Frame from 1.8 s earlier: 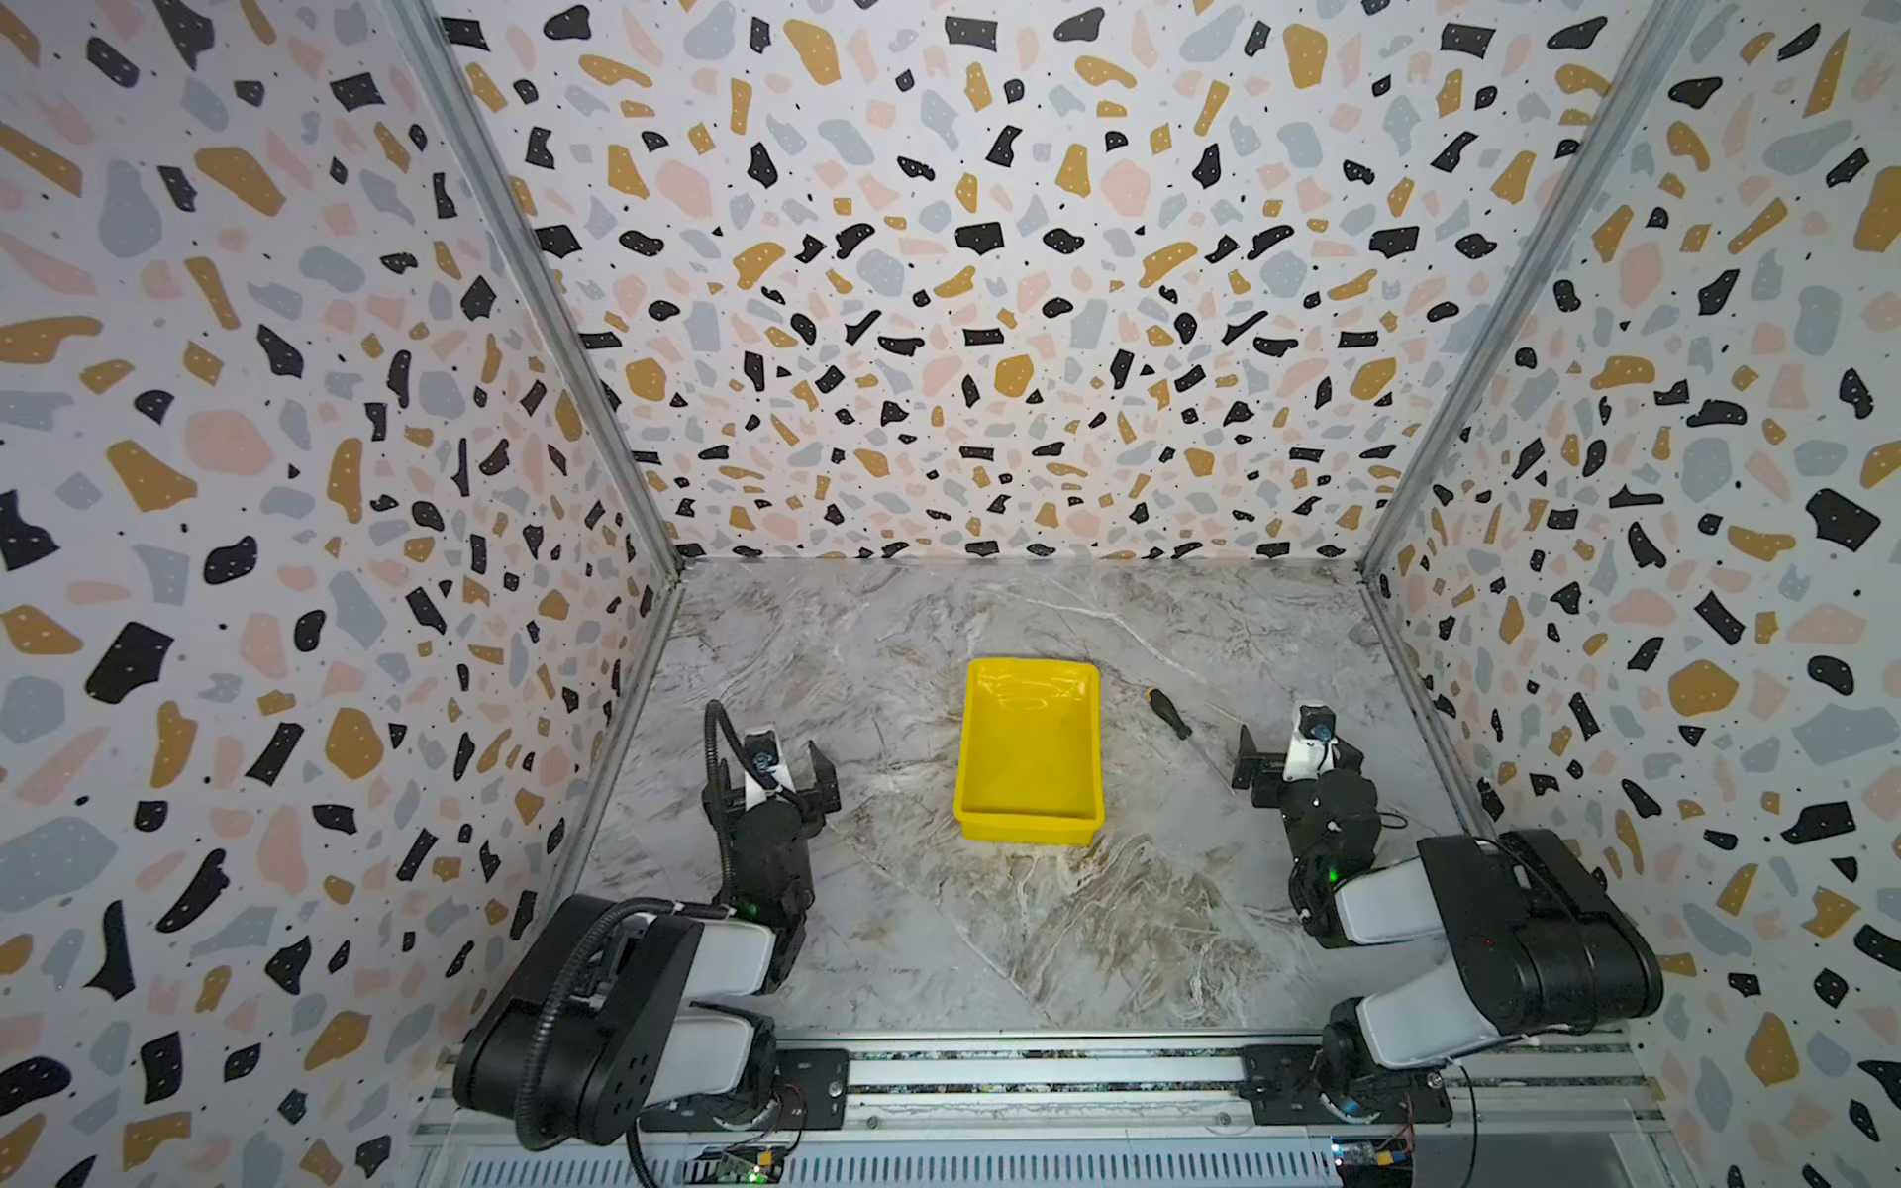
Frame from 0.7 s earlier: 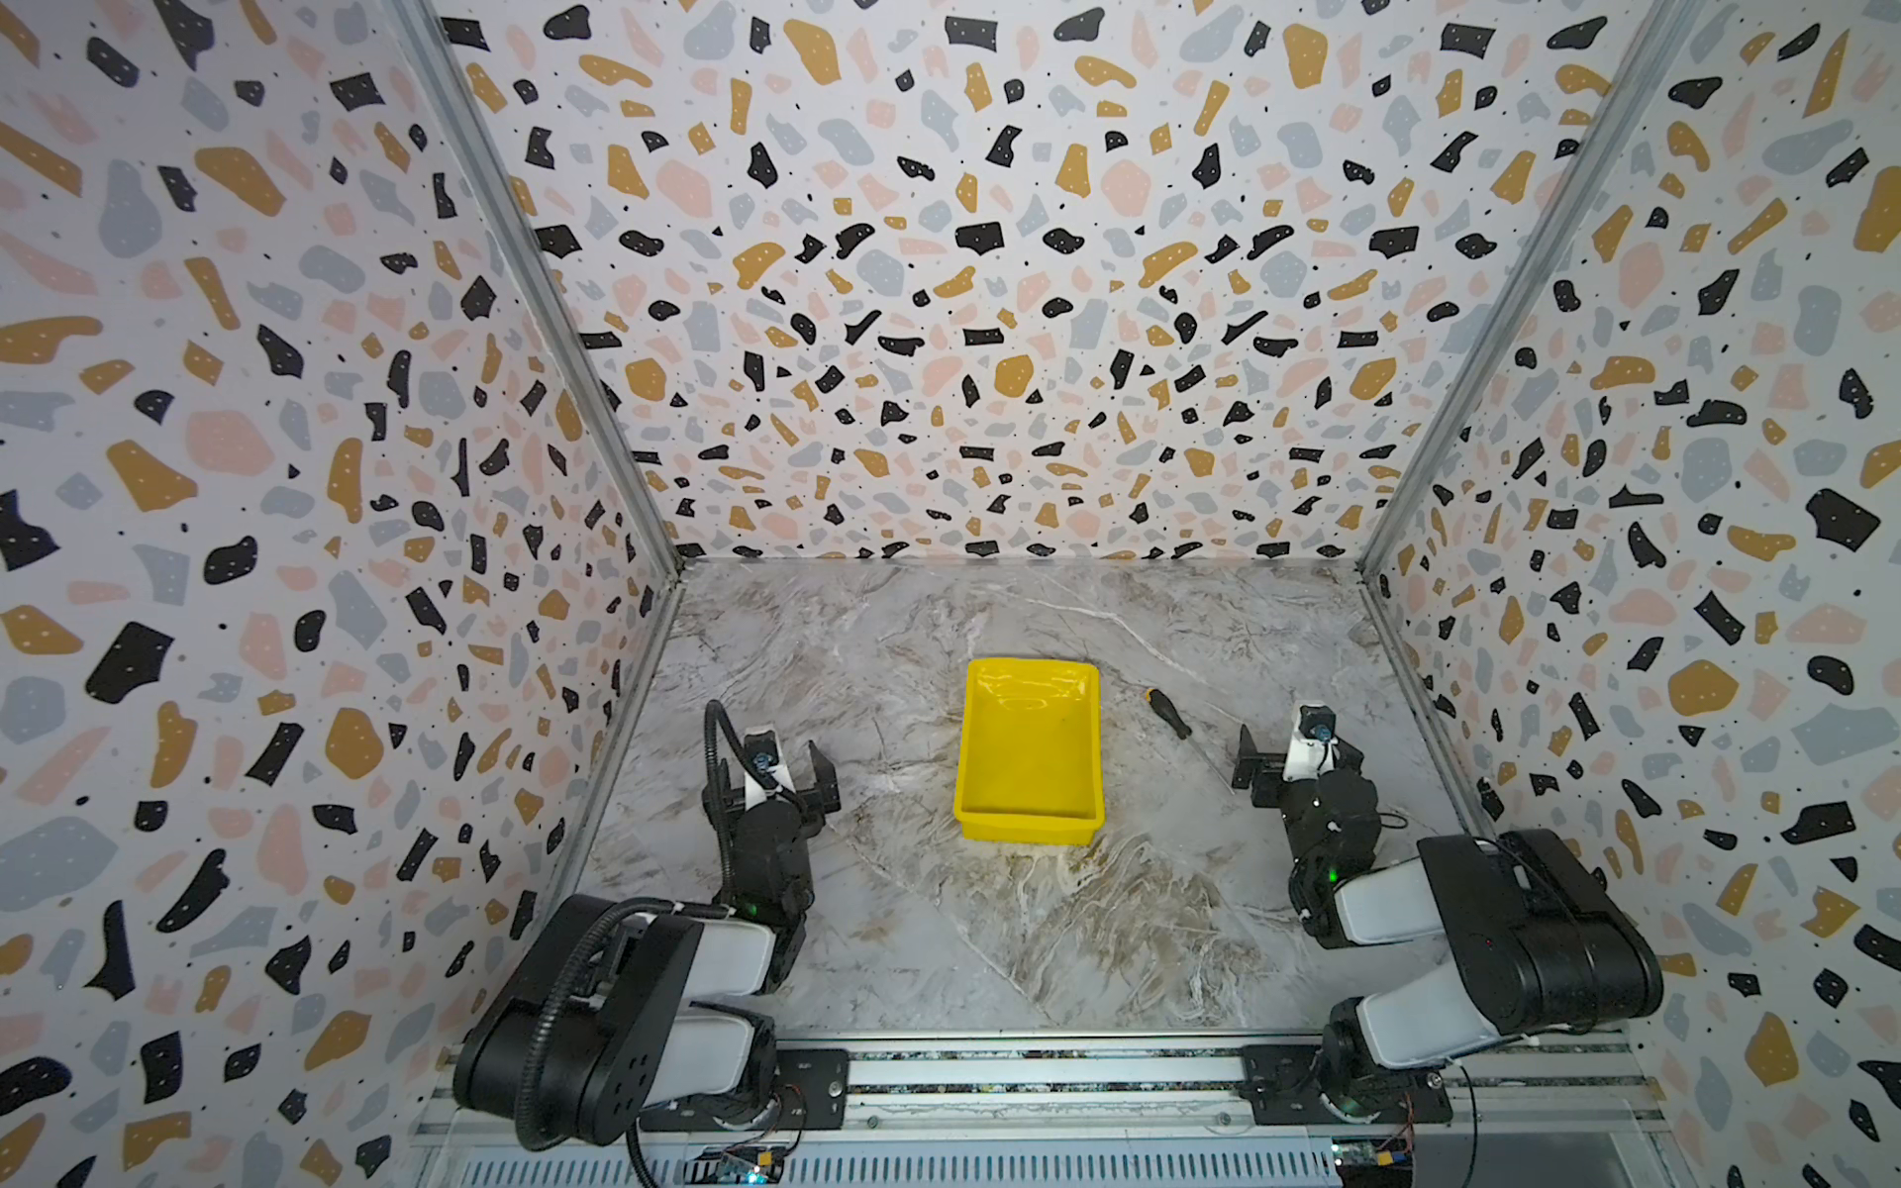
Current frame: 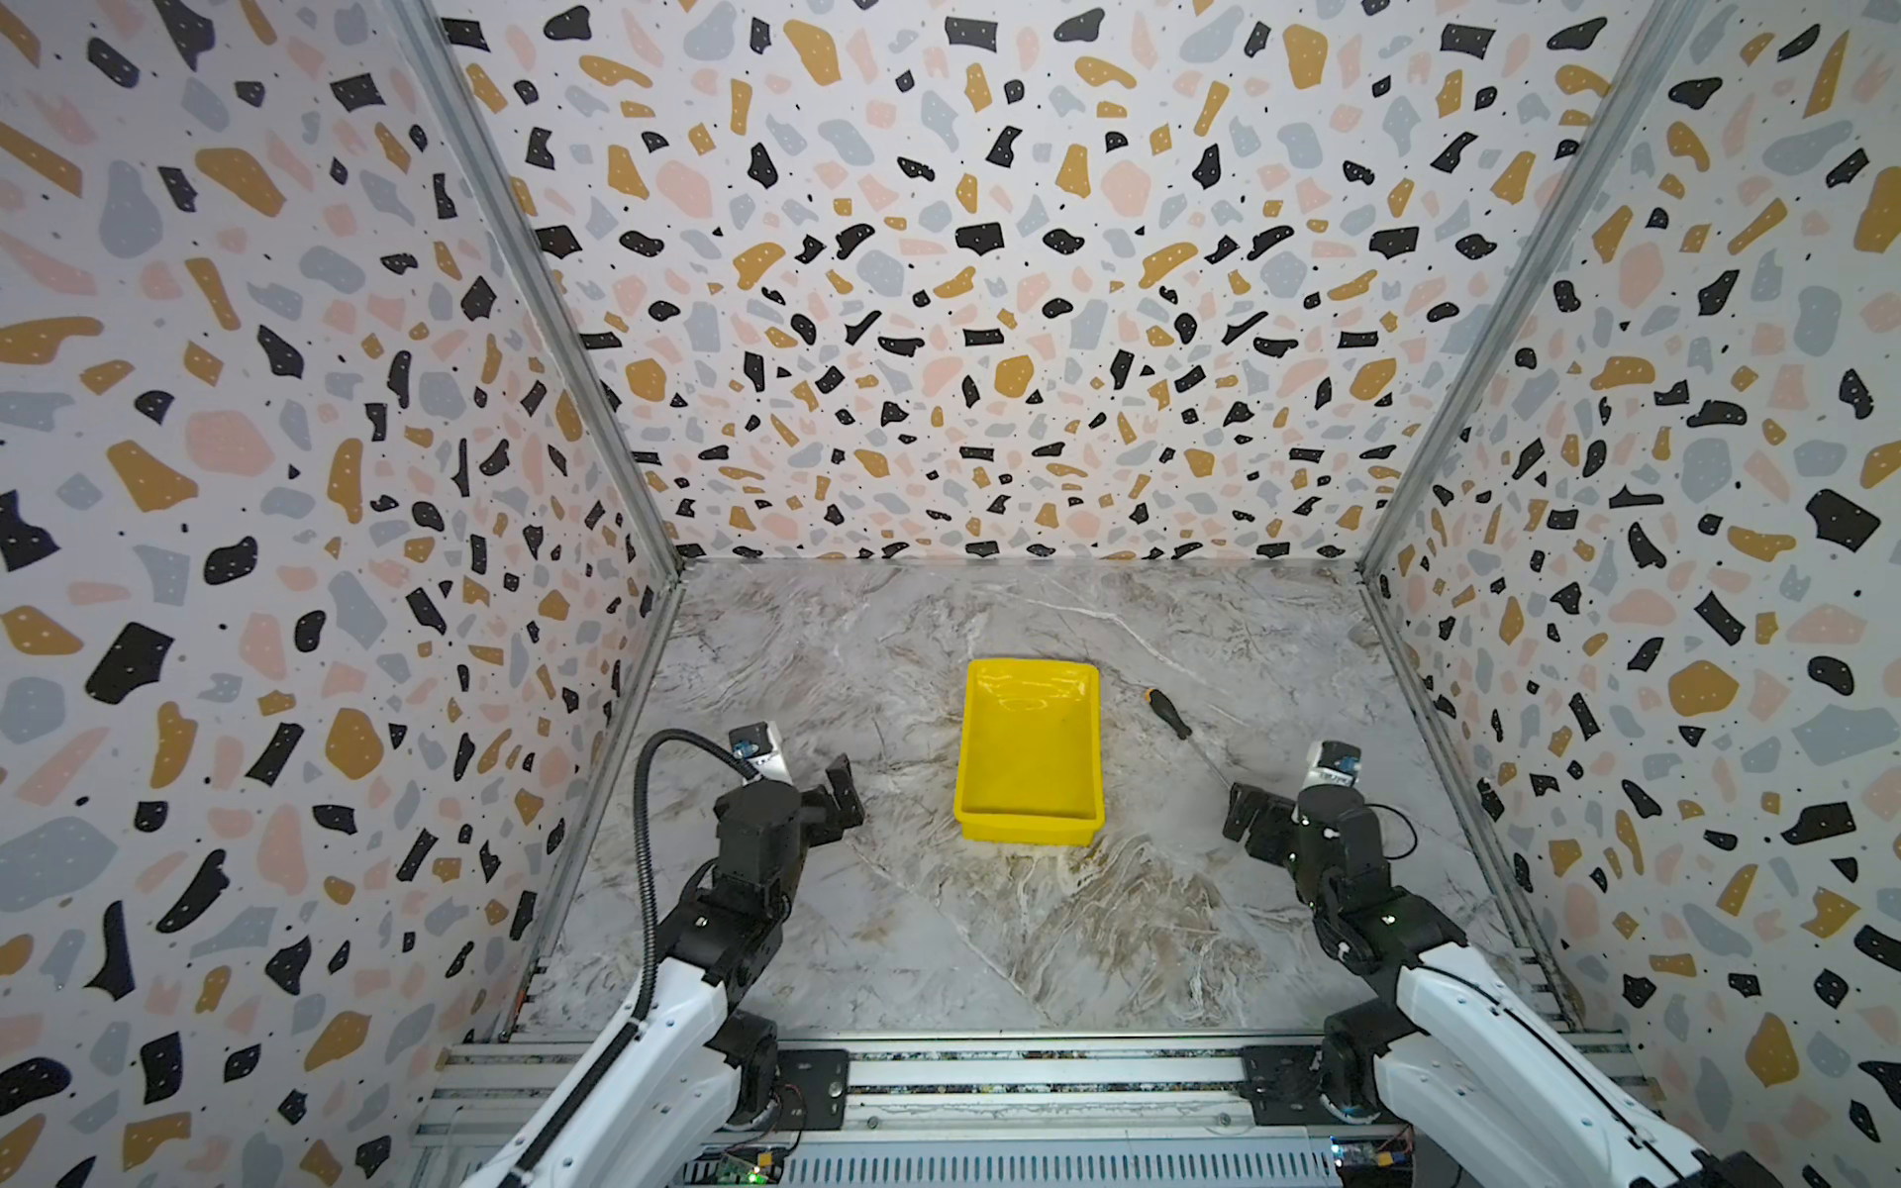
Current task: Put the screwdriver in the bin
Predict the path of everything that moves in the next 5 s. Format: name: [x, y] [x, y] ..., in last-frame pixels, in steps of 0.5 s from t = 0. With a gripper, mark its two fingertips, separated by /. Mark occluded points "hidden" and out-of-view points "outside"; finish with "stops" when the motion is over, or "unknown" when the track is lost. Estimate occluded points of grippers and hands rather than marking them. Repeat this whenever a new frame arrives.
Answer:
black-handled screwdriver: [1179, 725] [1179, 725] [1179, 725] [1179, 725] [1179, 725] [1181, 725] [1184, 726] [1184, 731] [1199, 757] [1118, 721] [1021, 727]
left gripper: [763, 766]/[847, 757] [753, 786]/[831, 768] [742, 805]/[816, 778] [734, 813]/[807, 782] [737, 822]/[808, 790] [743, 826]/[814, 796] [743, 826]/[814, 794] [741, 824]/[812, 791] [745, 815]/[818, 786] stops
right gripper: [1236, 781]/[1310, 793] [1213, 803]/[1285, 814] [1191, 822]/[1262, 834] [1205, 774]/[1271, 783] [1191, 720]/[1230, 713] [1167, 712]/[1182, 688] [1168, 722]/[1176, 698] [1170, 720]/[1181, 707] [1187, 741]/[1203, 737] [1108, 703]/[1124, 698] [1012, 705]/[1029, 703]

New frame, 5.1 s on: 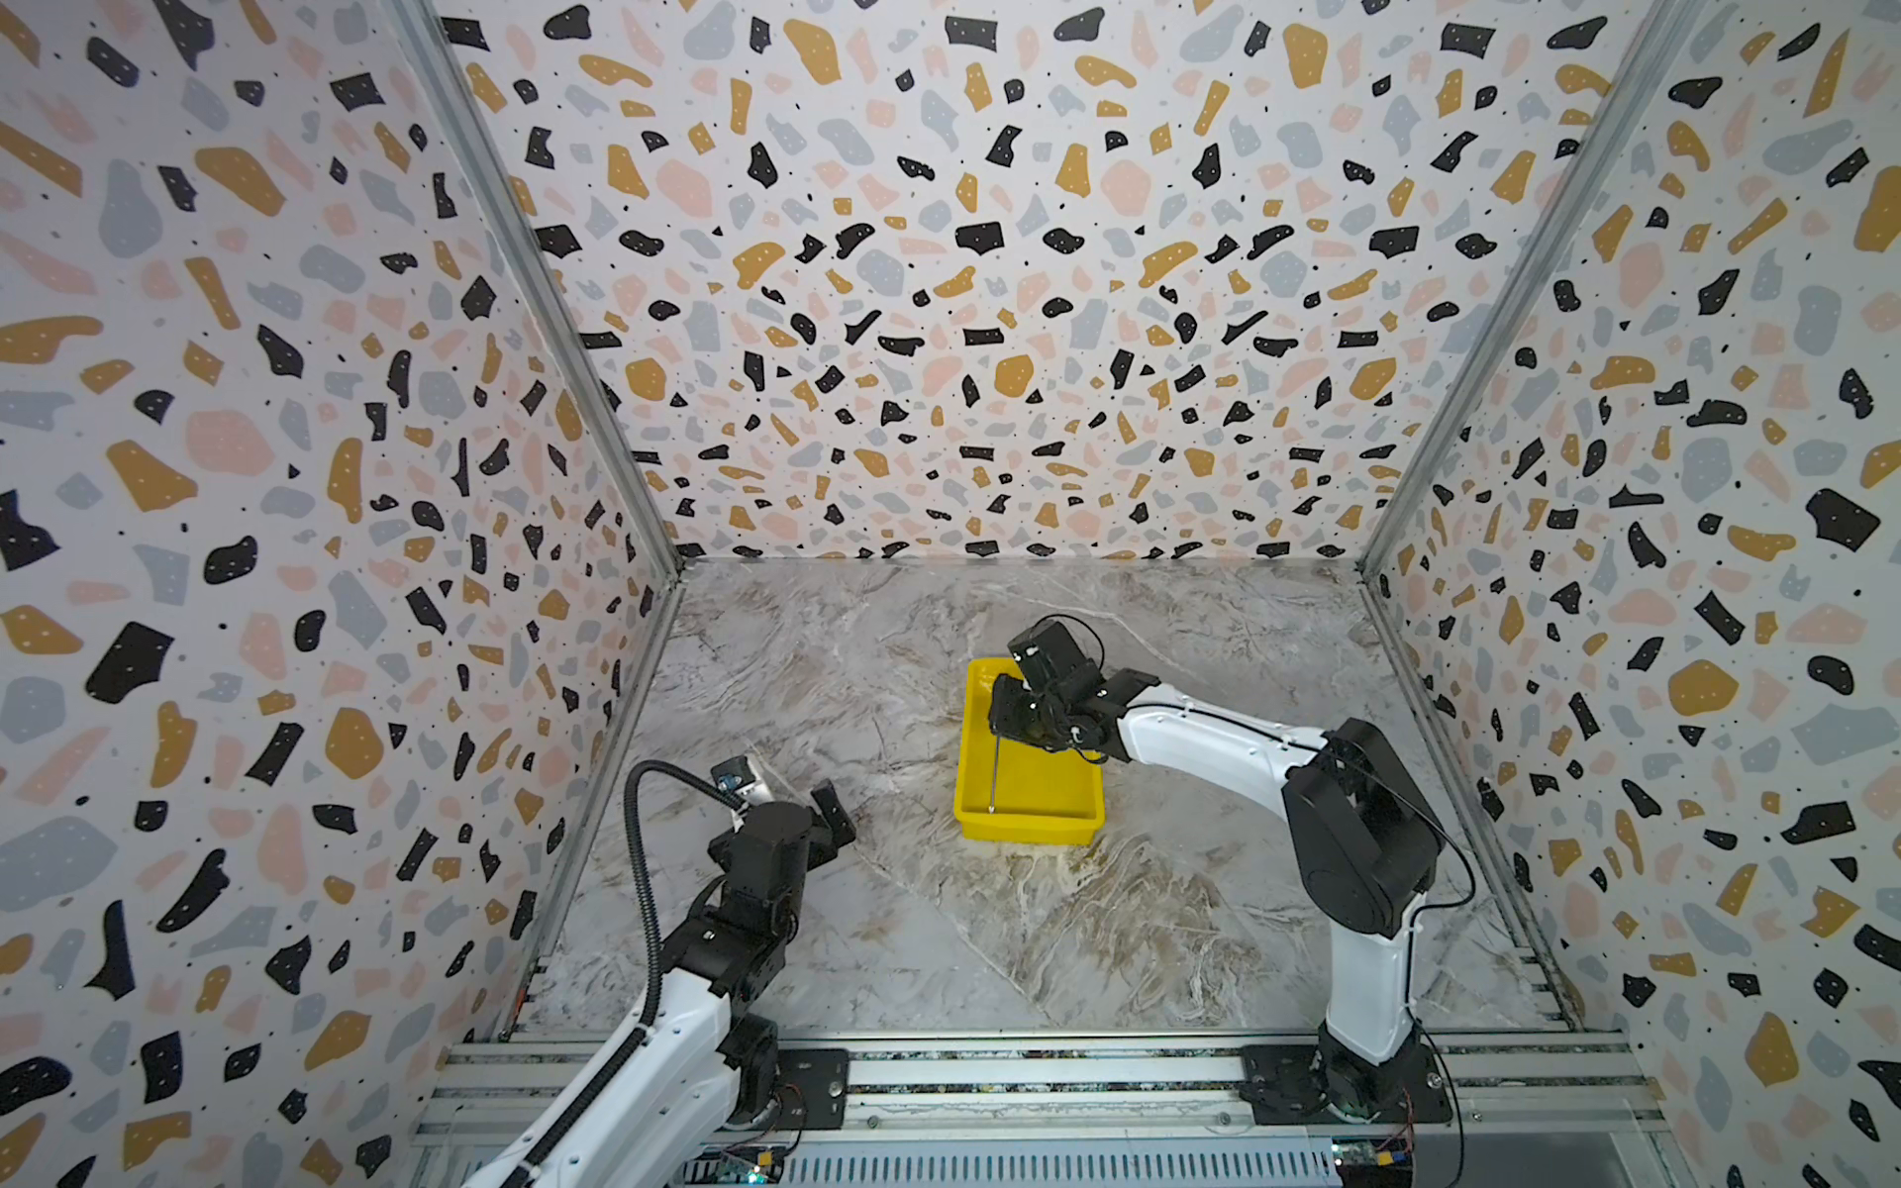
left gripper: [751, 805]/[829, 781] [751, 805]/[829, 781] [751, 805]/[829, 781] [751, 805]/[829, 781] [751, 807]/[829, 783] [751, 808]/[829, 784] [751, 808]/[829, 784] [751, 808]/[829, 784] [757, 816]/[831, 792] [741, 801]/[820, 770] [710, 760]/[801, 735]
right gripper: [992, 716]/[1010, 716] [990, 732]/[1008, 730] [982, 739]/[1009, 734] [1034, 693]/[1077, 696] [1134, 732]/[1195, 738] [1219, 734]/[1297, 736] [1247, 719]/[1330, 722] [1256, 727]/[1345, 736] stops

